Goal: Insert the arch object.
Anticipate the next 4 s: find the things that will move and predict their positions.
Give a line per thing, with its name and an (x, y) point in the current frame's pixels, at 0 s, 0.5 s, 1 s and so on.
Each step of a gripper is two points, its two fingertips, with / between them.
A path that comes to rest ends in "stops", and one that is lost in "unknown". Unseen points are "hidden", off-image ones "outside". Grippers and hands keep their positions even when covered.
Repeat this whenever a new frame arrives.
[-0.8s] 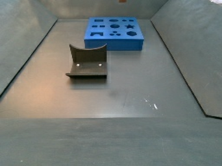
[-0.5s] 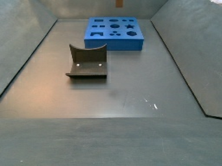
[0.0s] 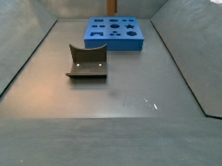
brown arch peg: (112, 7) (110, 8) (107, 10) (103, 11) (98, 14) (93, 16) (98, 17) (99, 19) (100, 22)
robot gripper: outside outside outside outside outside (92, 1)/(92, 0) (97, 6)/(97, 2) (98, 11)/(99, 7) (100, 15)/(100, 11)

